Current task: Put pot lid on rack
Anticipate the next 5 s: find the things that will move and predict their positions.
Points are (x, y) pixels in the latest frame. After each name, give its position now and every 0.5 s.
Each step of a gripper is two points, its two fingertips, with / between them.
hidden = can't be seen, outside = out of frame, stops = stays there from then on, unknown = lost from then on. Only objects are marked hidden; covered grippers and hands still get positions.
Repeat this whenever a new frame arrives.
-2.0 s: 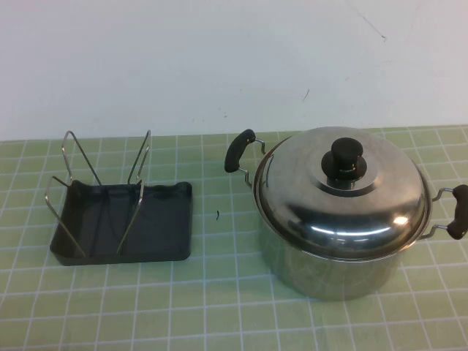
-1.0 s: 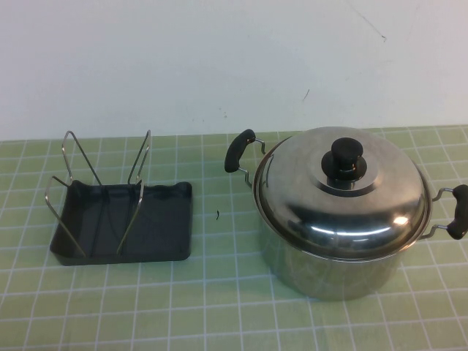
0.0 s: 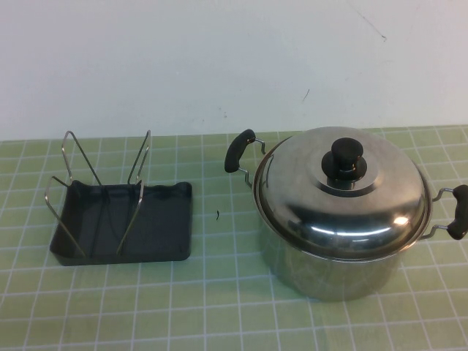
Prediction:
steel pot lid with black knob: (343, 189) (343, 189) (343, 189) (343, 189) (343, 189) (343, 189) (343, 188) (334, 177) (259, 166) (105, 250) (88, 257)
robot's left gripper: outside outside outside outside outside outside outside outside (39, 284)/(2, 281) (65, 303)/(26, 301) (58, 316)/(49, 319)
robot's right gripper: outside outside outside outside (453, 95)/(453, 95) (340, 147)/(362, 109) (321, 164)/(347, 133) (322, 156)/(336, 137) (284, 130)/(296, 93) (96, 236)/(105, 178) (86, 233)/(95, 180)

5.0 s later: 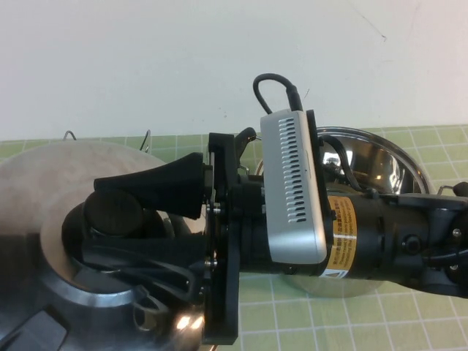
steel pot lid with black knob: (89, 257) (71, 240) (48, 163) (102, 106) (104, 123) (107, 140) (104, 160) (101, 174) stops
robot's left gripper: (59, 317)/(50, 319) (27, 286)/(21, 288) (58, 189)/(64, 189) (134, 134)/(140, 136) (139, 141)/(144, 143) (124, 165)/(130, 167) (134, 187)/(139, 190) (89, 153)/(124, 167) outside outside (24, 289)/(24, 289)
robot's right gripper: (86, 233)/(95, 180) (109, 128)/(141, 44) (244, 97)/(245, 94) (449, 111)/(449, 111) (437, 169)/(437, 169) (439, 161)/(439, 161) (437, 165)/(437, 165) (437, 165)/(437, 165) outside outside outside

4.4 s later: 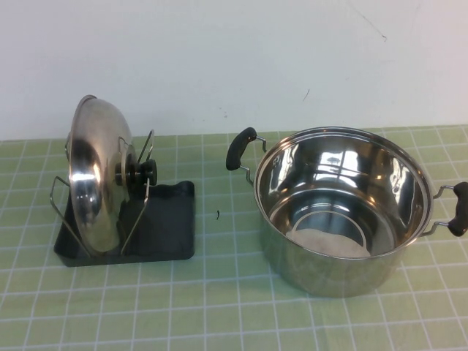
robot's left gripper: outside (16, 279)/(17, 279) (26, 294)/(26, 294) (24, 306)/(24, 306) outside outside stops

